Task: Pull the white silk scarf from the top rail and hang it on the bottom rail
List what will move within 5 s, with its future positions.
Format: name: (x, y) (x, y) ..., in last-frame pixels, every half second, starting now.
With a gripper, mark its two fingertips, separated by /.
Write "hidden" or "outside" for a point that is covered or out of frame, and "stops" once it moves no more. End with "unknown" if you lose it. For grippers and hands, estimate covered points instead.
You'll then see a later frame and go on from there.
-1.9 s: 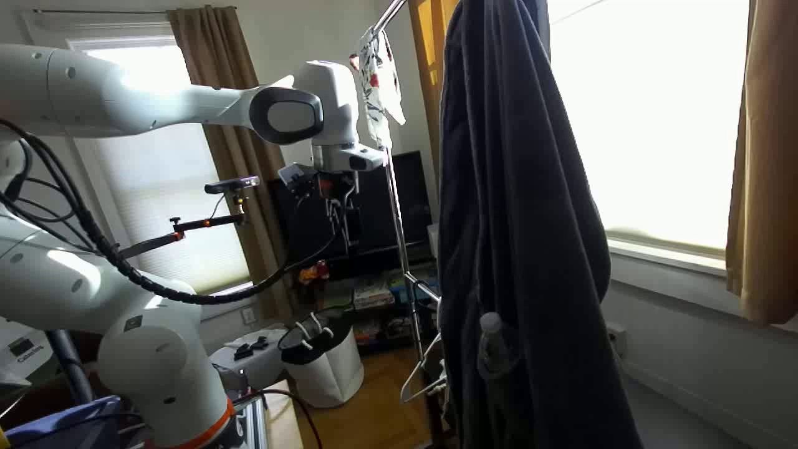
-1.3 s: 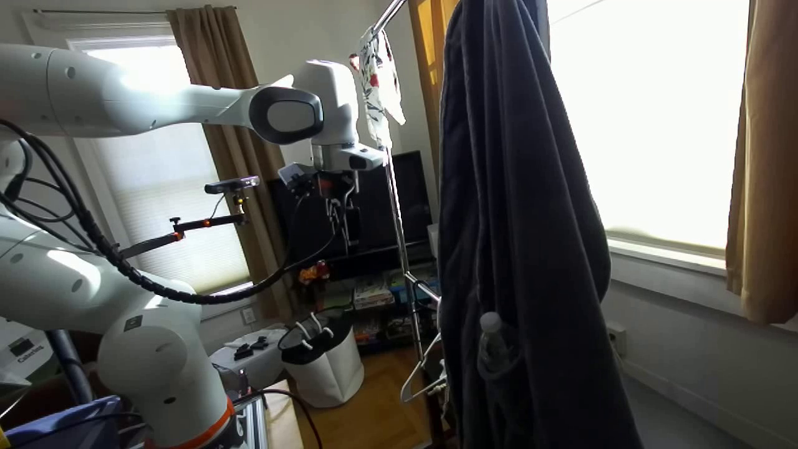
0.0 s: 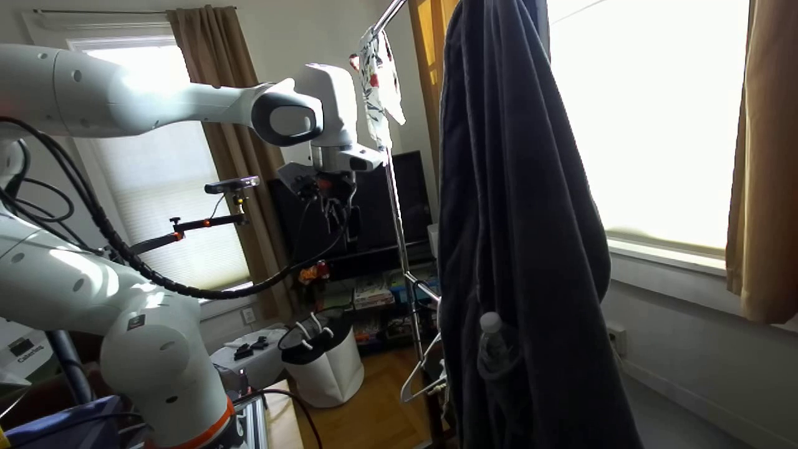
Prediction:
white floral silk scarf: (378, 86) (378, 86) (378, 86) (378, 86) (378, 86) (378, 86) (378, 86) (378, 86) (381, 92) (391, 148) (417, 279)
gripper: (351, 251)/(335, 235) (342, 228)/(320, 213) (364, 180)/(339, 170) (384, 165)/(360, 158) (393, 169)/(369, 161) (393, 163)/(368, 155) (386, 165)/(369, 160) (378, 166)/(376, 166) (390, 180)/(389, 179) (438, 215)/(437, 215) (442, 236)/(441, 235)

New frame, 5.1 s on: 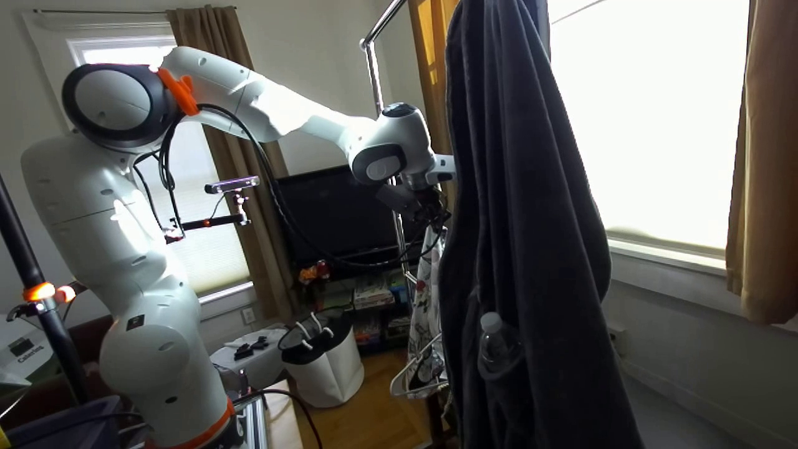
white floral silk scarf: (425, 318) (425, 287) (420, 228) (427, 202) (441, 183) (454, 221) (450, 267) (436, 295) (431, 292) (425, 299) (418, 305)
gripper: (438, 232)/(437, 232) (423, 192)/(422, 192) (412, 148)/(411, 147) (416, 96)/(415, 95) (432, 87)/(432, 87) (456, 134)/(456, 134) (452, 181)/(451, 180) (426, 215)/(425, 214) (396, 225)/(395, 224) (374, 279)/(374, 278) (357, 320)/(356, 319)

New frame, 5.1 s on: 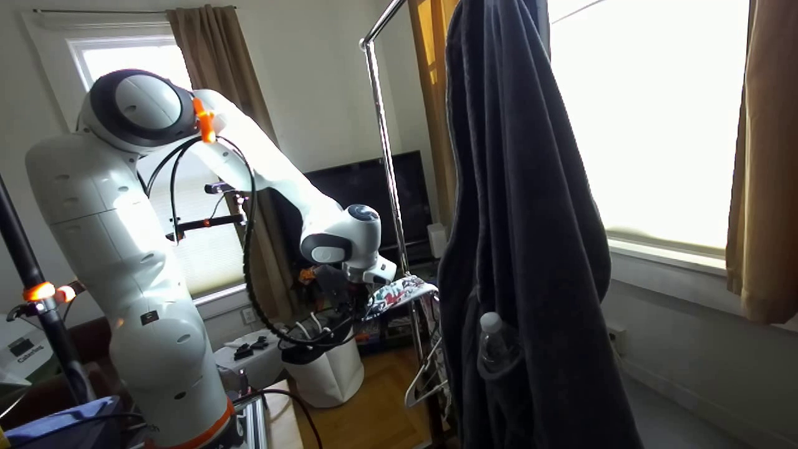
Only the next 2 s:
white floral silk scarf: (418, 306) (410, 309) (403, 313) (407, 317) (418, 322)
gripper: (357, 321)/(356, 320) (339, 345)/(339, 344) (320, 378)/(319, 377) (324, 375)/(320, 365) (348, 331)/(335, 309)

